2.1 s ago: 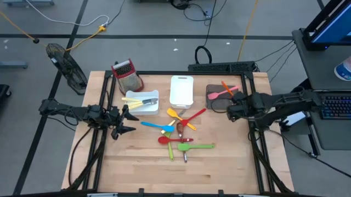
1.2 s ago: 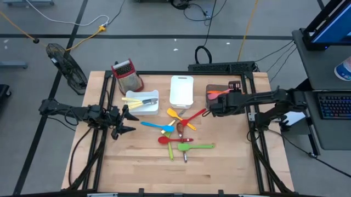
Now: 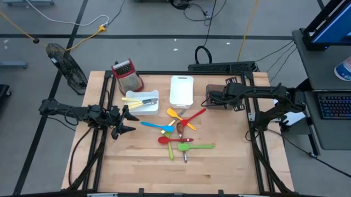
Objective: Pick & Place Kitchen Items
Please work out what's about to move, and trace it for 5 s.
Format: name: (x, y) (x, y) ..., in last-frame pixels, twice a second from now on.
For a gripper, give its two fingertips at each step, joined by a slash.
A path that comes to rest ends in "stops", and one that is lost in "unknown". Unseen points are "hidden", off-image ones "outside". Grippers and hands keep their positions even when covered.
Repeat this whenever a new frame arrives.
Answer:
robot's right gripper: (238, 91)/(238, 90) (235, 94)/(235, 92) (236, 94)/(235, 88) (244, 96)/(244, 87) (241, 113)/(245, 105) (223, 124)/(227, 118) (197, 133)/(197, 127) (197, 150)/(196, 142) (199, 152)/(199, 144) (196, 152)/(196, 144) (196, 151)/(195, 143)

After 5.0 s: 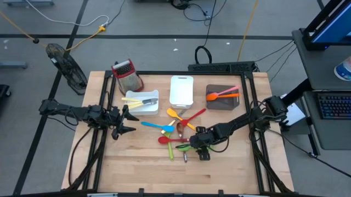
green spatula: (195, 147) (195, 147) (195, 147) (195, 146) (207, 134) (218, 121) (231, 109) (238, 99) hidden hidden hidden
robot's right gripper: (196, 151)/(195, 143) (195, 149)/(194, 141) (195, 150)/(194, 143) (195, 147)/(195, 146) (194, 149)/(194, 148) (208, 131)/(208, 130) (232, 111)/(233, 110) (238, 99)/(239, 98) (230, 93)/(229, 92) (230, 97)/(230, 96) (228, 98)/(228, 97)

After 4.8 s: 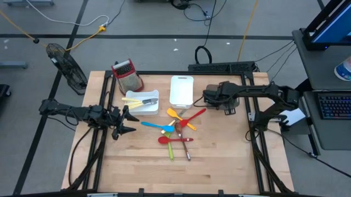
robot's left gripper: (140, 121)/(137, 130) (140, 121)/(137, 130) (140, 121)/(137, 130) (140, 121)/(137, 130) (140, 121)/(136, 130) (139, 120)/(135, 128) (138, 115)/(135, 122) (139, 113)/(136, 120) (140, 116)/(141, 123) (136, 122)/(139, 129) (142, 121)/(144, 130)
robot's right gripper: (230, 98)/(229, 97) (227, 98)/(227, 96) (227, 99)/(227, 96) (228, 100)/(228, 98) (225, 99)/(226, 99) (217, 100)/(217, 100) (220, 101)/(220, 101) (219, 108)/(219, 108) (226, 105)/(226, 105) (227, 105)/(227, 105) (221, 116)/(221, 116)

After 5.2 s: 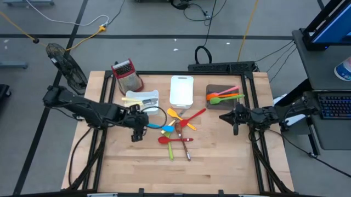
blue spatula: (158, 126) (158, 126) (158, 126) (159, 126) (159, 126) (160, 125) (160, 124) (162, 118) (164, 113) (175, 95) (191, 101)
robot's left gripper: (146, 120)/(147, 129) (157, 124)/(154, 134) (158, 125)/(155, 134) (158, 125)/(155, 133) (158, 122)/(156, 131) (160, 120)/(158, 129) (159, 125)/(158, 129) (156, 124)/(156, 124) (165, 114)/(165, 115) (179, 98)/(179, 98) (195, 104)/(195, 104)
robot's right gripper: (219, 117)/(219, 117) (218, 118)/(218, 118) (218, 118)/(218, 118) (218, 118)/(218, 118) (218, 118)/(218, 118) (218, 118)/(218, 118) (218, 118)/(218, 118) (218, 118)/(218, 118) (217, 117)/(217, 117) (217, 113)/(217, 113) (202, 120)/(201, 115)

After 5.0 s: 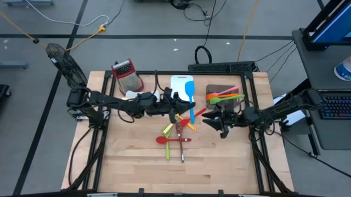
blue spatula: (191, 101) (194, 102) (196, 101) (195, 97) (200, 92) (208, 87) (214, 83) (219, 78) (224, 74) (225, 77) (226, 82)
robot's left gripper: (195, 104)/(195, 104) (199, 107)/(199, 107) (199, 104)/(199, 104) (199, 100)/(199, 100) (198, 100)/(199, 105) (183, 88)/(186, 97) (172, 86)/(176, 95) (169, 84)/(174, 92) (173, 83)/(176, 92) (168, 86)/(171, 95) (151, 86)/(153, 94)
robot's right gripper: (202, 120)/(201, 115) (196, 123)/(195, 114) (191, 115)/(191, 109) (191, 110)/(191, 110) (191, 108)/(191, 107) (202, 100)/(203, 100) (221, 85)/(222, 85) (240, 75)/(241, 75) (243, 73)/(244, 72) (241, 77)/(241, 77) (246, 78)/(246, 77)

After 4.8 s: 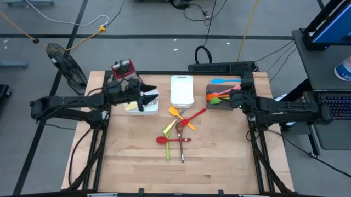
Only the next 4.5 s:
blue spatula: (226, 80) (227, 84) (224, 87) (220, 90) (218, 92) stops
robot's left gripper: (157, 87)/(159, 95) (146, 86)/(148, 93) (146, 87)/(148, 94) (146, 87)/(148, 94) (146, 87)/(148, 94) (146, 87)/(148, 94) (147, 88)/(148, 95) (147, 90)/(148, 96) (152, 100)/(154, 107) (164, 104)/(168, 112)
robot's right gripper: (245, 78)/(245, 77) (245, 78)/(244, 78) (237, 82)/(237, 82) (231, 85)/(230, 84) (231, 85)/(230, 83) (236, 82)/(234, 79) (241, 79)/(241, 76) (242, 78)/(245, 75) (235, 81)/(239, 78) (230, 85)/(233, 82)

